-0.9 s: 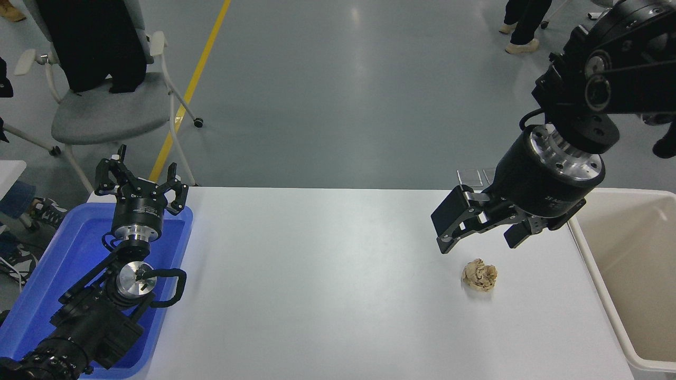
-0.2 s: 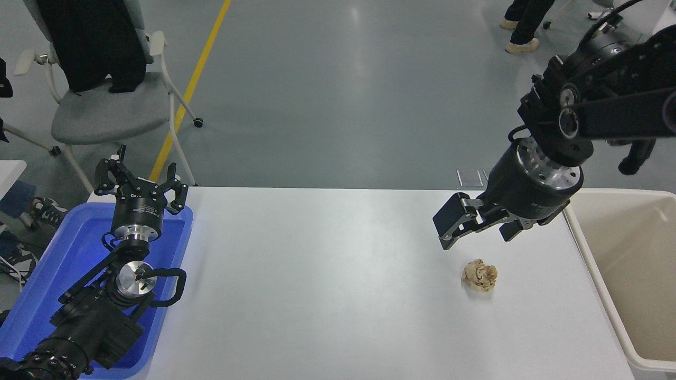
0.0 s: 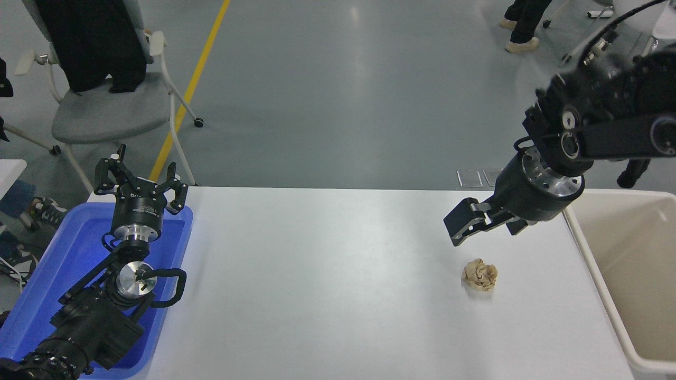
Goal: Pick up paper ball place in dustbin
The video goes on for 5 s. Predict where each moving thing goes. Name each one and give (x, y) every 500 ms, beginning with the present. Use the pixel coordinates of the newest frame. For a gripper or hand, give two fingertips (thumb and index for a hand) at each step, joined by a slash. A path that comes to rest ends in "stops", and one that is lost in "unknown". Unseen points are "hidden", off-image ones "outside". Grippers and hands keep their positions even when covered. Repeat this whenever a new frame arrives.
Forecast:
crumpled paper ball: (480, 275) (480, 275) (480, 275) (479, 275) (475, 275) (489, 264) (552, 209) (592, 190) hidden (671, 248) (660, 265)
green bell pepper: hidden hidden hidden hidden hidden hidden (580, 34) (630, 71) (633, 96) (654, 136) hidden
human hand on the left: outside outside outside outside outside (360, 24)/(352, 32) (531, 7)/(531, 16) outside (434, 71)/(426, 79) (508, 85)/(499, 94) (533, 89)/(524, 96)
human hand on the right: outside outside outside outside outside outside (580, 38)/(589, 45) (631, 70)/(639, 85) (629, 89)/(643, 122) (646, 130)/(658, 162) outside
robot's right gripper: (457, 240)/(510, 230) (487, 244)/(531, 237) (468, 254)/(506, 249) (468, 266)/(506, 263) (464, 275)/(478, 275) (486, 265)/(486, 265) (549, 201)/(549, 201) (589, 180)/(589, 180) (649, 173)/(649, 173) outside (653, 272)/(653, 272)

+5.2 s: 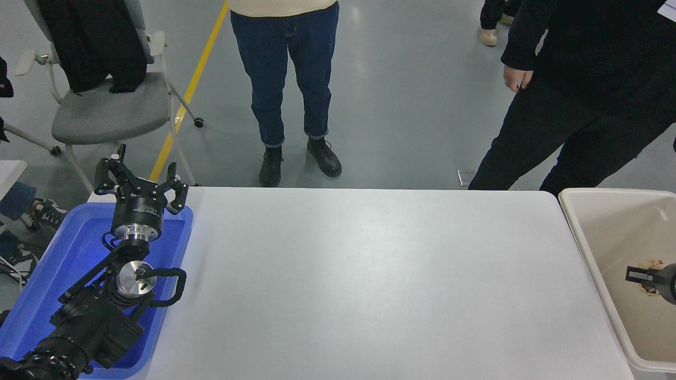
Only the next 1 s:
human hand on the left: (524, 88)/(515, 92) (543, 111)/(535, 118) (590, 98)/(580, 110)
robot's right gripper: (627, 271)/outside (621, 256)/(670, 271) (559, 168)/(578, 200)

